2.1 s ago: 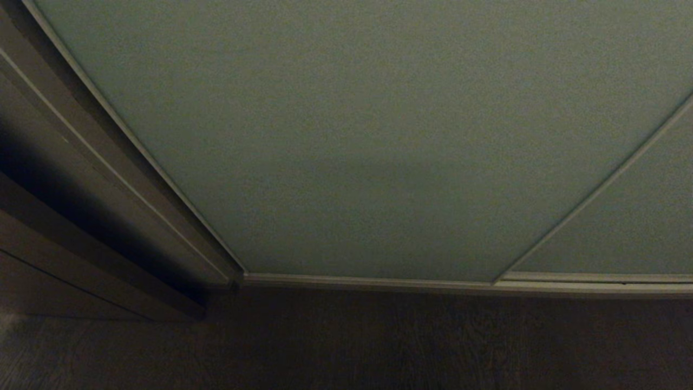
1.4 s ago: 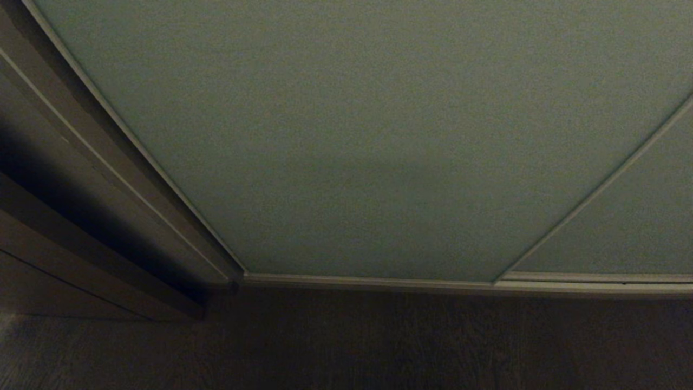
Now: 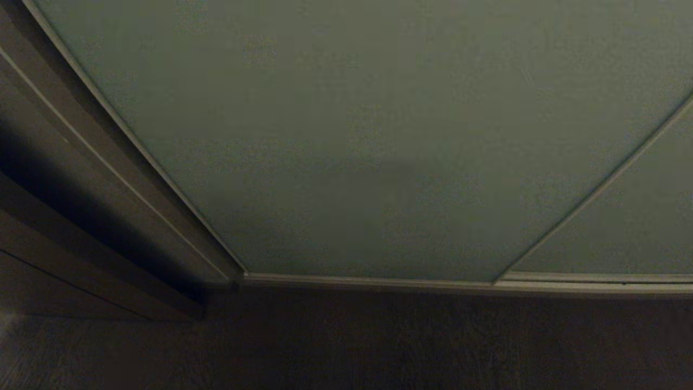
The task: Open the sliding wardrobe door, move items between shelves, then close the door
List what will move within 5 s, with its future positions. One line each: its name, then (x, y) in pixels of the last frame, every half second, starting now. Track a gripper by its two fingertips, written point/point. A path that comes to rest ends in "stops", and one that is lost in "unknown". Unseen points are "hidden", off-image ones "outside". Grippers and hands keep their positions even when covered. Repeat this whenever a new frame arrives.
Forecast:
pale green sliding wardrobe door: (368, 130) (368, 130) (368, 130) (368, 130) (368, 130) (368, 130) (375, 131) (389, 132) (409, 133) (432, 135) (467, 137)
robot's left gripper: outside outside outside outside outside outside outside outside outside outside (231, 24)/(232, 24)

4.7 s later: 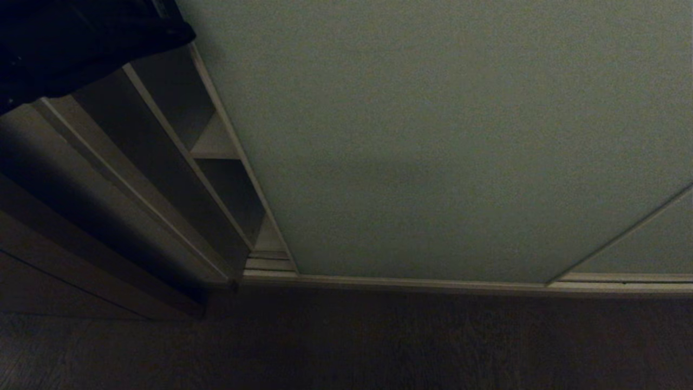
pale green sliding wardrobe door: (445, 135) (487, 138) (528, 142) (559, 149) (586, 160) (609, 175) (624, 193) (629, 207) (632, 213) stops
robot's left gripper: (184, 9)/(185, 9) (273, 36)/(274, 35) (290, 43)/(291, 43) (181, 135)/(182, 135) (61, 323)/(62, 324) outside outside outside outside (39, 46)/(40, 46) (204, 89)/(205, 89)

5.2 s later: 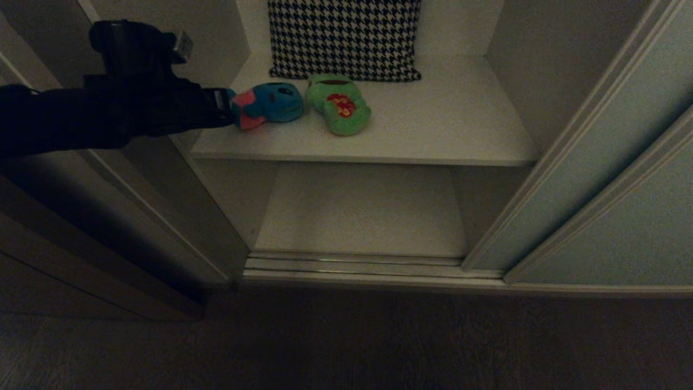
blue and pink plush toy: (264, 106) (265, 103) (267, 103) (268, 105) (269, 105) (269, 105) (273, 105) (274, 97) (261, 63) (199, 65) (105, 93)
robot's left gripper: (226, 105)/(226, 105) (244, 109)/(245, 109) (240, 90)/(242, 91) (230, 90)/(259, 98) (235, 105)/(271, 122) (239, 108)/(277, 129) (248, 118)/(271, 129) (256, 113)/(260, 115) (243, 85)/(249, 86) (215, 40)/(221, 41) (99, 41)/(108, 40)

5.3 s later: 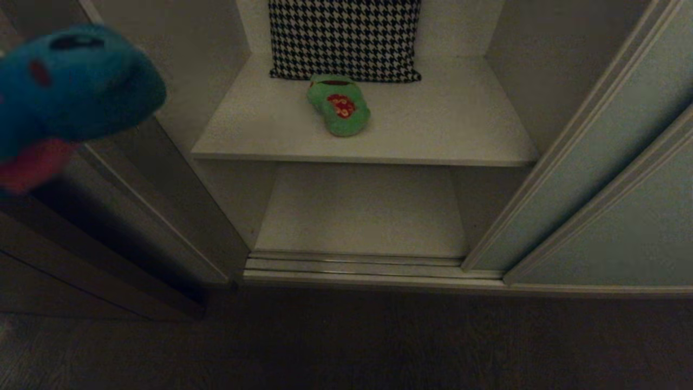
pale green sliding wardrobe door: (632, 215) (632, 215) (632, 215) (632, 215) (633, 215) (634, 217) (636, 219) (638, 219) (642, 215) (646, 207) (647, 202)
blue and pink plush toy: (54, 108) (79, 336) (95, 361) (101, 367) stops
robot's left gripper: outside/(7, 149) outside outside stops

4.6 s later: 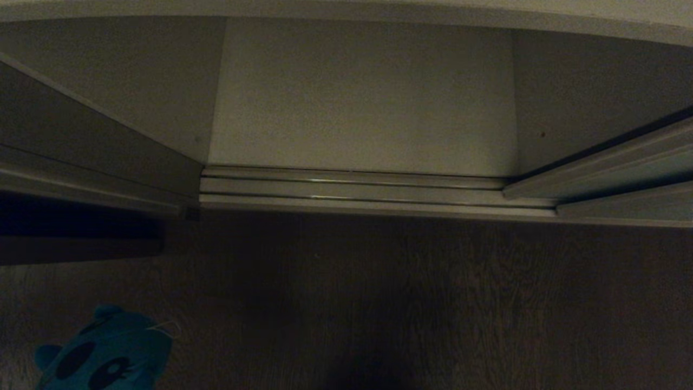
blue and pink plush toy: (101, 365) (101, 365) (118, 346) (173, 250) (231, 171) (245, 120) (252, 99) (262, 96) (260, 93) (263, 94) (267, 95)
robot's left gripper: outside outside outside (130, 285)/(137, 287) (208, 189)/(214, 190) (229, 144)/(235, 144) (246, 129)/(251, 129) (252, 122)/(257, 121) (242, 119)/(269, 113) (238, 114)/(275, 104) (240, 112)/(283, 102)

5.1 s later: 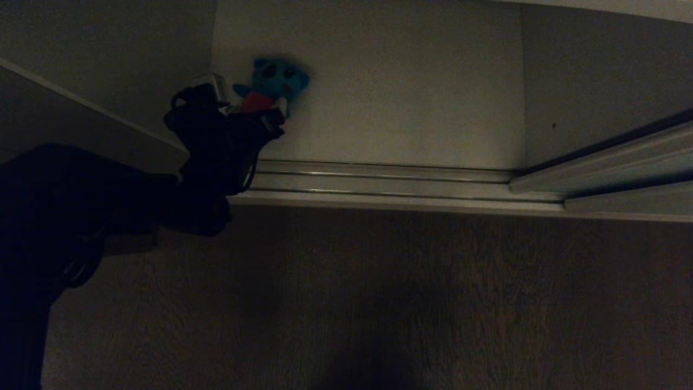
pale green sliding wardrobe door: (648, 202) (648, 202) (648, 202) (648, 202) (648, 202) (647, 202) (646, 206) (644, 211) (641, 214) (639, 217) (636, 220)
blue and pink plush toy: (267, 95) (267, 95) (267, 95) (267, 95) (267, 95) (268, 96) (273, 109) (278, 121) (284, 140) (290, 162) (297, 183)
robot's left gripper: (239, 111)/(282, 101) (243, 114)/(260, 112) (180, 179)/(181, 178) (26, 320)/(27, 320) outside outside stops

